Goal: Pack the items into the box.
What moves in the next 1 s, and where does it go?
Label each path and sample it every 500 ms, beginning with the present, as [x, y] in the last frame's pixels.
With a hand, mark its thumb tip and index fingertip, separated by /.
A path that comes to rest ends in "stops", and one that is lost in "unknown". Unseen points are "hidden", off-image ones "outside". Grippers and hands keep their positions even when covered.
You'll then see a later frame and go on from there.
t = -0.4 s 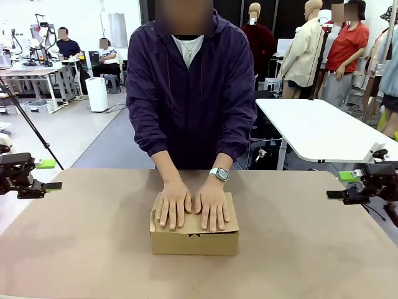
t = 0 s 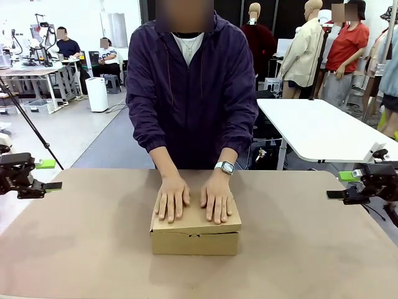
hand on the left: [187, 205]/[178, 217] [181, 163]/[182, 171] [165, 169]/[165, 177]
hand on the right: [203, 206]/[209, 220] [209, 163]/[208, 172] [222, 170]/[223, 178]

